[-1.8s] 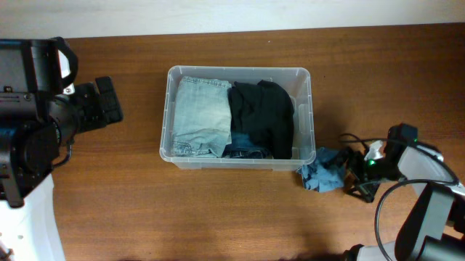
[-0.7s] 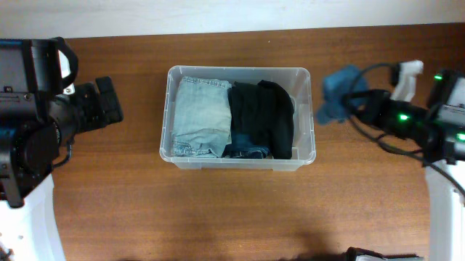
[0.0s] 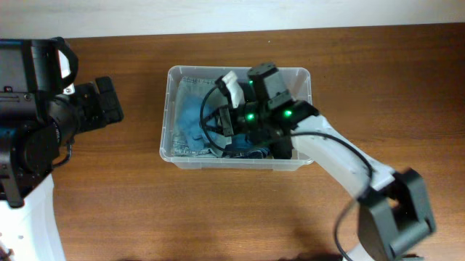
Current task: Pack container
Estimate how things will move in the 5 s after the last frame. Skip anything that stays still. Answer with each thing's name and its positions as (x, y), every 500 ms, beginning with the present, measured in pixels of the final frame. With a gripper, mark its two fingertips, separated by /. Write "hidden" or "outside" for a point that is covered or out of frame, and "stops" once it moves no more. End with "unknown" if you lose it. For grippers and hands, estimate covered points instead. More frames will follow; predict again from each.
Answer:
blue denim garment: (198, 122) (227, 117) (227, 118) (230, 116) (234, 111) (234, 112) (234, 112) (236, 111) stops
robot's right gripper: (203, 123)/(205, 123) (244, 119)/(247, 119) (248, 102)/(259, 100) (226, 116)/(226, 116) (253, 92)/(253, 92) (217, 127)/(217, 127) (233, 90)/(234, 90) (251, 104)/(253, 104) (281, 59)/(312, 57) (330, 116)/(378, 103) (357, 120)/(410, 117)

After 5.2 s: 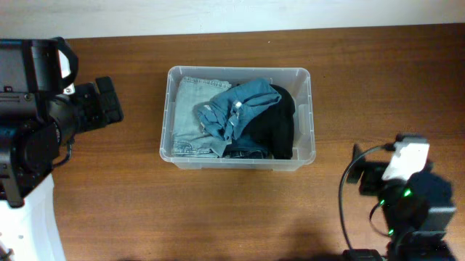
robot's left gripper: (56, 114)/(112, 101) (56, 114)/(111, 101) (56, 114)/(111, 101) (56, 114)/(112, 101) (53, 101)/(109, 87) (94, 104)/(138, 95) (107, 165)/(147, 158) (120, 182)/(156, 175) stops
robot's right gripper: (354, 145)/(400, 147) (332, 173)/(370, 174) (331, 170)/(368, 170) stops

